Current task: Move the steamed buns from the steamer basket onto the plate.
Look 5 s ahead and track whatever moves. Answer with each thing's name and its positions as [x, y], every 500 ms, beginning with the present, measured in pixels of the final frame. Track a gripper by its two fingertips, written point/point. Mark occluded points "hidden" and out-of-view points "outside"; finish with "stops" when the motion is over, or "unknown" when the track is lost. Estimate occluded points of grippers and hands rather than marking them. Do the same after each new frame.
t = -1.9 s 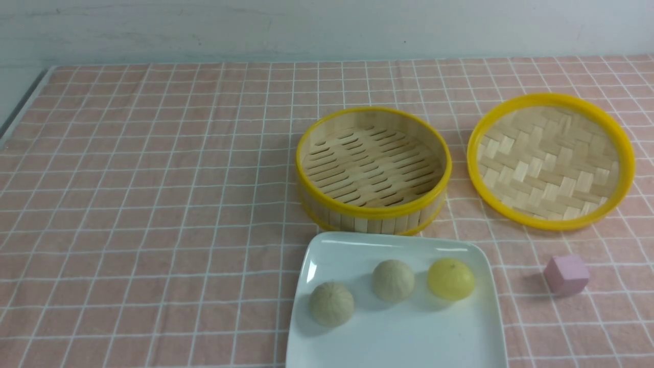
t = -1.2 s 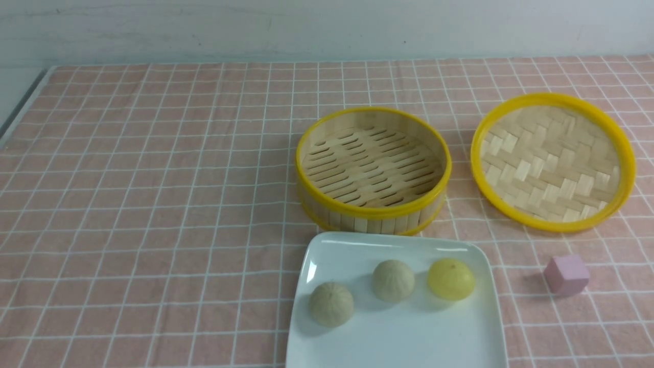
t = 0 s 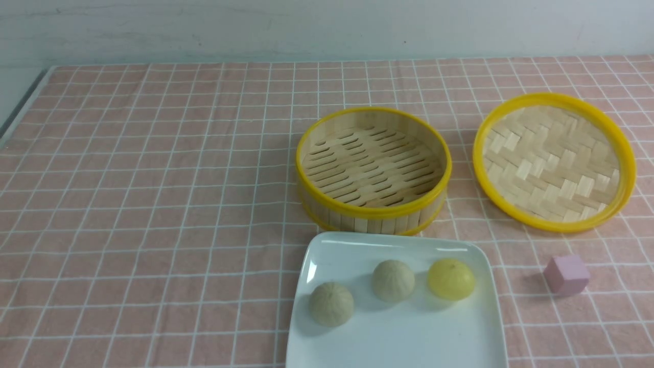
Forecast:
robot's left gripper: outside outside [85, 54]/[138, 65] outside/[17, 242] outside outside outside outside outside outside outside

